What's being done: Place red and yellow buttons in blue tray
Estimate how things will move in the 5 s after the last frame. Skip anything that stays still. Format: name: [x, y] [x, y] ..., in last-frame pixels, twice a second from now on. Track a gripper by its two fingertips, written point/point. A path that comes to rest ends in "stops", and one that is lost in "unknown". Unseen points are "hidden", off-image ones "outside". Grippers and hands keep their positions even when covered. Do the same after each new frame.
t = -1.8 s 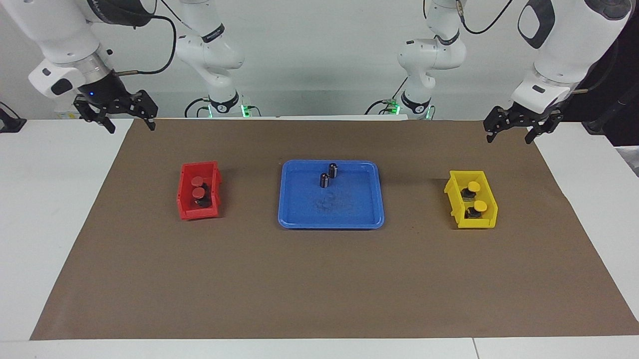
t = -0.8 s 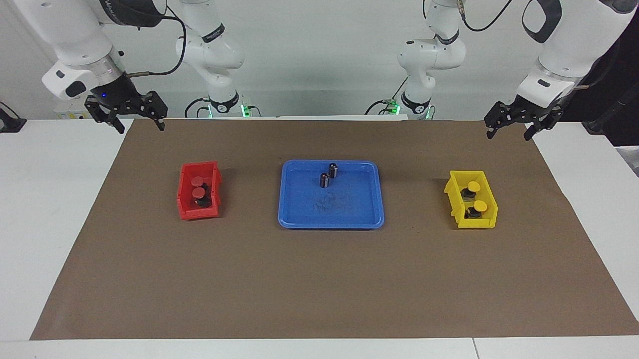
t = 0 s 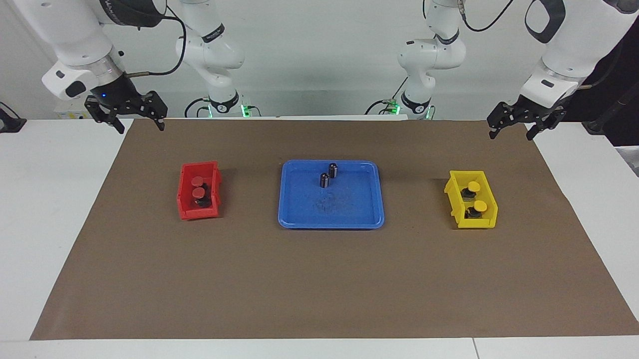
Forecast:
red push button: [201, 197] [201, 197] [201, 197] [201, 197] [201, 197] [201, 197] [201, 197] [201, 194] [223, 191] [291, 200] [323, 205]
robot's left gripper: [495, 136]/[529, 137] [492, 136]/[526, 138] [489, 136]/[524, 138] [489, 136]/[524, 138] [491, 136]/[526, 138] [491, 137]/[525, 138] [491, 136]/[525, 137] [492, 136]/[526, 137] [491, 153]/[524, 154] [481, 193]/[505, 193] [477, 207]/[499, 207]
robot's right gripper: [123, 130]/[160, 128] [123, 130]/[160, 128] [135, 126]/[171, 122] [166, 170]/[200, 165] [176, 193]/[200, 190] [185, 197]/[203, 195] [189, 195]/[207, 194] [193, 195]/[206, 193] [208, 187]/[222, 185] [304, 193]/[317, 194] [318, 201]/[331, 202]

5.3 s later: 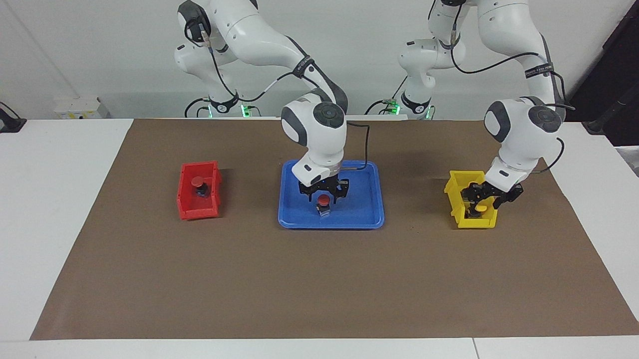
red push button: [200, 186] [200, 186] [200, 186] [200, 186] [200, 186] [199, 186] [207, 183] [247, 189] [292, 198] [300, 202] [300, 202]
yellow push button: [476, 209] [476, 209] [473, 198] [470, 187] [384, 186] [355, 195] [347, 198] stops
robot's left gripper: [474, 208]/[495, 208] [472, 208]/[492, 208] [477, 209]/[489, 209] [469, 183]/[484, 182] [362, 181]/[375, 180] [350, 196]/[363, 195] [340, 199]/[354, 198] [374, 187]/[401, 185] [463, 192]/[490, 191] [471, 189]/[492, 189] [466, 189]/[486, 189]
robot's right gripper: [311, 200]/[333, 203] [224, 191]/[255, 193] [179, 180]/[209, 179] [184, 182]/[205, 181] [188, 184]/[207, 183] [192, 184]/[205, 184] [187, 177]/[201, 175] [248, 187]/[261, 187] [288, 197]/[300, 197] [284, 200]/[306, 200] [214, 178]/[247, 183]

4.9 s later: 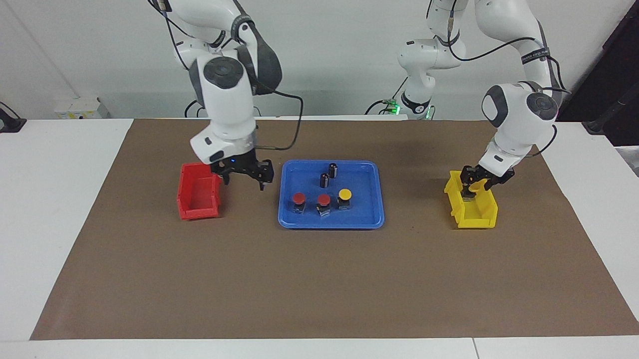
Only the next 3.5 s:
yellow push button: [470, 189] [470, 189] [479, 187] [442, 184] [372, 194] [366, 200] stops
robot's left gripper: [466, 189]/[486, 189] [464, 191]/[483, 191] [476, 190]/[488, 189] [432, 183]/[445, 182] [365, 195]/[377, 195] [360, 202]/[373, 202] [370, 188]/[399, 187] [448, 164]/[480, 164]
robot's right gripper: [227, 182]/[259, 188] [150, 138]/[185, 144] [98, 125]/[134, 129] [106, 126]/[142, 129] stops

